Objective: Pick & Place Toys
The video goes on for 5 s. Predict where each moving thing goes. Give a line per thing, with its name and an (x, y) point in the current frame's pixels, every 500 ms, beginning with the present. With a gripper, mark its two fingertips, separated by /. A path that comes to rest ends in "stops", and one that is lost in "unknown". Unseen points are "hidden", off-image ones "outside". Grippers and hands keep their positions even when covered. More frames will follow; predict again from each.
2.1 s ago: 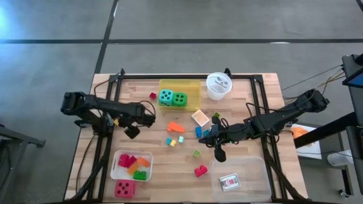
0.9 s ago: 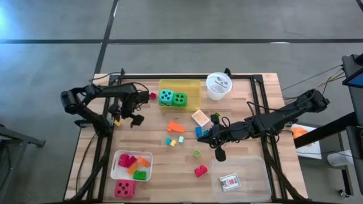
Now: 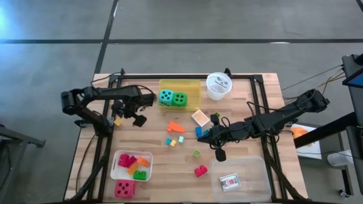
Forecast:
robot's left gripper: (121, 118)/(133, 125) (121, 118)/(129, 127) (115, 117)/(122, 128) (119, 117)/(124, 128) (117, 117)/(123, 127) (117, 121)/(123, 130) (117, 122)/(122, 129) (116, 123)/(121, 130) (116, 124)/(120, 130) (118, 125)/(120, 128) (120, 122)/(122, 125)

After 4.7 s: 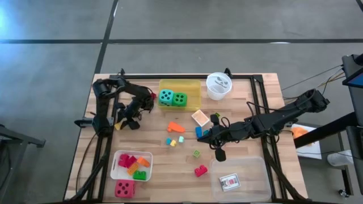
yellow toy block: (118, 126) (121, 122) (124, 125) (123, 140) (123, 154) (126, 165) (129, 167) (131, 169) stops
robot's left gripper: (118, 124)/(120, 128) (121, 122)/(124, 124) (124, 126)/(127, 128) (129, 142)/(131, 146) (129, 154)/(131, 159) (131, 163)/(132, 168) (132, 164)/(133, 168) (132, 164)/(134, 170) (132, 165)/(134, 171) (131, 162)/(136, 175) (128, 165)/(133, 179)

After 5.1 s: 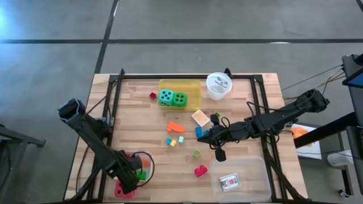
robot's left gripper: (126, 169)/(131, 183) (125, 180)/(126, 195) (122, 179)/(123, 195) (123, 180)/(122, 194) (123, 180)/(123, 195) (124, 181)/(124, 195) (125, 181)/(123, 196) (124, 178)/(123, 195) (125, 179)/(124, 197) (124, 183)/(124, 202) (125, 184)/(125, 202)

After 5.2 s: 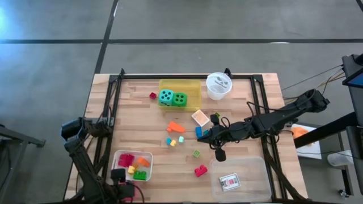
robot's left gripper: (126, 183)/(125, 200) (127, 183)/(127, 200) (128, 183)/(127, 200) (128, 182)/(127, 200) (128, 185)/(127, 198) (127, 187)/(127, 199) (128, 190)/(128, 195) (127, 182)/(127, 195) (124, 177)/(125, 194) (123, 174)/(124, 191) (123, 174)/(124, 191)

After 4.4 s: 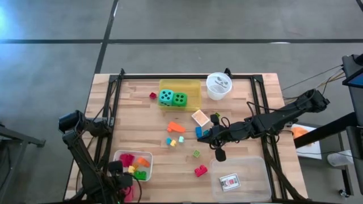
robot's left gripper: (123, 174)/(124, 191) (123, 173)/(124, 190) (123, 183)/(125, 200) (125, 182)/(126, 198) (124, 185)/(124, 201) (122, 184)/(122, 200) (121, 184)/(122, 200) (121, 184)/(123, 201) (120, 182)/(122, 199) stops

